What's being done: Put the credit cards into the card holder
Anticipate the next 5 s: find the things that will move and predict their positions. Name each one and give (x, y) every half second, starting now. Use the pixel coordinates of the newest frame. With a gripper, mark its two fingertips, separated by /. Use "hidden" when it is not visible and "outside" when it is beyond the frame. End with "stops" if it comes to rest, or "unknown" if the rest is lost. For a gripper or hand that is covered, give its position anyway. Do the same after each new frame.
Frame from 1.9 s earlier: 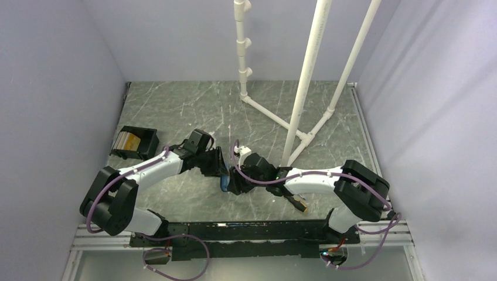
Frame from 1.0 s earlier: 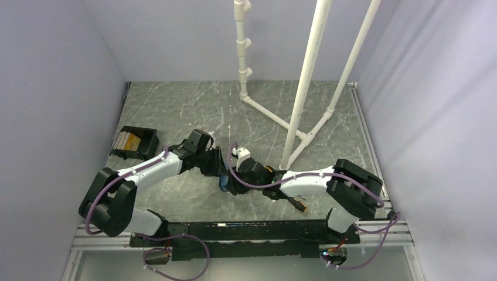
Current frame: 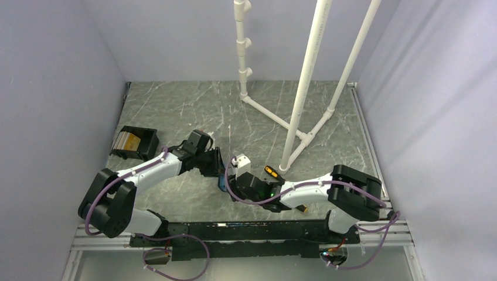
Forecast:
blue card holder: (224, 182) (224, 182) (224, 181) (224, 180) (224, 179) (224, 178) (223, 178) (227, 177) stops
robot's left gripper: (222, 175)/(227, 174) (222, 175)/(227, 174) (222, 175)/(227, 174) (221, 175)/(228, 174) (214, 177)/(230, 174) (209, 174)/(228, 171) (207, 175)/(225, 170) (209, 177)/(222, 174) (208, 174)/(226, 171) (213, 164)/(227, 162) (227, 171)/(230, 171)
robot's right gripper: (227, 189)/(235, 185) (224, 188)/(231, 184) (223, 186)/(228, 182) (228, 183)/(230, 182) (230, 182)/(231, 181) (230, 182)/(231, 182) (230, 182)/(232, 182) (234, 179)/(241, 176) (232, 174)/(239, 171) (244, 169)/(252, 167) (241, 170)/(250, 167)

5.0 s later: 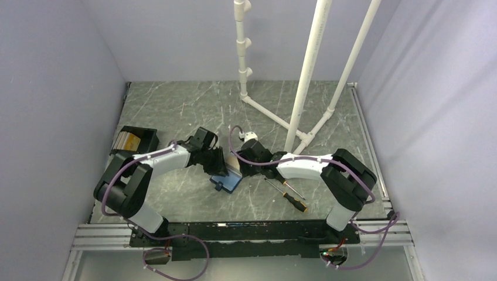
robot's left gripper: (226, 175)/(228, 174) (227, 178)/(228, 178) (228, 178)/(228, 178) (225, 178)/(226, 178) (212, 172)/(225, 168) (139, 127)/(162, 118) (115, 136)/(138, 133) (115, 143)/(138, 142) (117, 145)/(136, 144) (118, 144)/(131, 144) (118, 144)/(131, 143)
robot's right gripper: (241, 170)/(249, 167) (234, 164)/(244, 160) (230, 165)/(232, 164) (234, 161)/(236, 161) (228, 171)/(237, 165) (224, 176)/(233, 169) stops

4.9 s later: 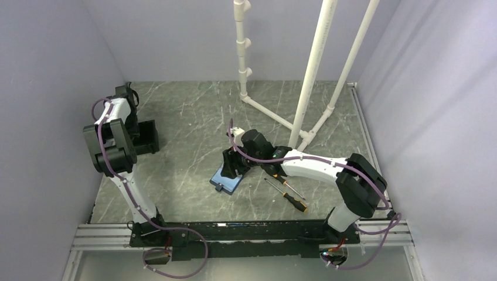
orange credit card: hidden hidden hidden hidden hidden hidden (138, 130) (186, 121) (214, 157) (225, 170) (226, 178)
robot's left gripper: (119, 144)/(130, 143) (117, 145)/(130, 144) (119, 144)/(125, 143) (122, 144)/(124, 144) (124, 142)/(124, 142) (124, 137)/(124, 137) (137, 124)/(137, 124) (191, 126)/(191, 126) (215, 164)/(215, 164) (225, 173)/(225, 173) (224, 179)/(224, 179)
robot's right gripper: (222, 174)/(231, 167) (222, 174)/(231, 168) (222, 175)/(231, 168) (222, 175)/(231, 168) (222, 174)/(231, 168) (222, 174)/(231, 168) (222, 174)/(231, 168) (226, 172)/(235, 166) (239, 156)/(248, 152) (243, 166)/(248, 164) (246, 169)/(249, 168)

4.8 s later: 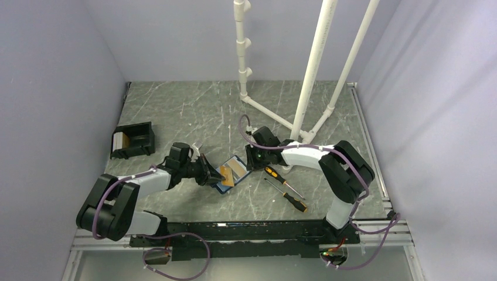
blue card holder: (231, 174) (229, 175) (229, 175) (228, 175) (226, 174) (224, 173) (223, 172) stops
orange credit card: (227, 176) (225, 181) (224, 180) (223, 180) (223, 178) (221, 175) (220, 173) (221, 173) (221, 172) stops
robot's left gripper: (225, 178)/(225, 178) (223, 183)/(223, 183) (221, 180)/(221, 180) (222, 182)/(222, 182) (222, 181)/(222, 181) (219, 178)/(219, 178) (219, 174)/(219, 174) (218, 175)/(218, 175) (219, 175)/(219, 175) (219, 173)/(219, 173) (217, 170)/(217, 170)

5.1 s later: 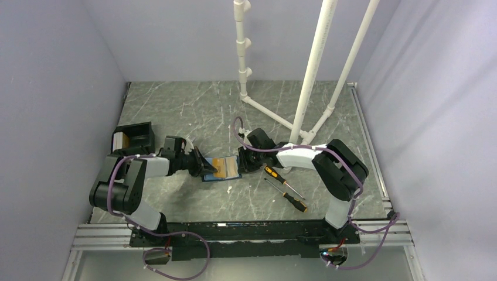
blue card holder: (221, 168) (221, 168) (222, 168) (221, 167) (219, 166) (220, 166) (223, 171) (222, 173) (222, 175) (223, 178) (223, 180)
orange credit card: (219, 168) (220, 167) (221, 167) (220, 166) (218, 165) (220, 165) (223, 170) (221, 172) (220, 175) (221, 178) (224, 178)
robot's left gripper: (216, 170)/(216, 170) (217, 170)/(217, 170) (219, 169)/(219, 169) (217, 168)/(217, 168) (215, 168)/(215, 168) (218, 168)/(218, 168) (220, 172)/(220, 172) (221, 176)/(221, 176) (221, 179)/(221, 179) stops

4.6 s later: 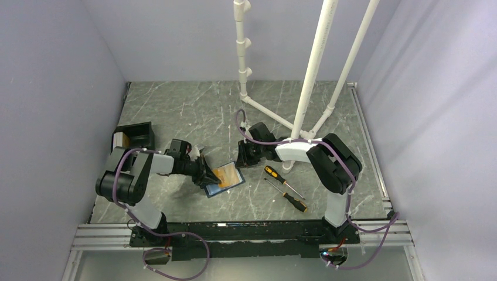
orange credit card: (221, 179) (225, 178) (228, 178) (231, 178) (233, 176) (234, 175) (235, 175) (235, 175) (235, 175) stops
robot's left gripper: (221, 182)/(221, 182) (216, 181)/(222, 175) (215, 182)/(222, 177) (226, 181)/(233, 176) (226, 178)/(234, 174) (227, 174)/(236, 169) (213, 178)/(226, 174) (206, 183)/(214, 181) (203, 185)/(214, 181) (199, 187)/(219, 179) (199, 188)/(213, 183)
robot's right gripper: (236, 167)/(238, 166) (238, 166)/(240, 166) (239, 171)/(241, 170) (237, 172)/(239, 172) (238, 173)/(240, 173) (245, 171)/(247, 171) (234, 174)/(237, 172) stops

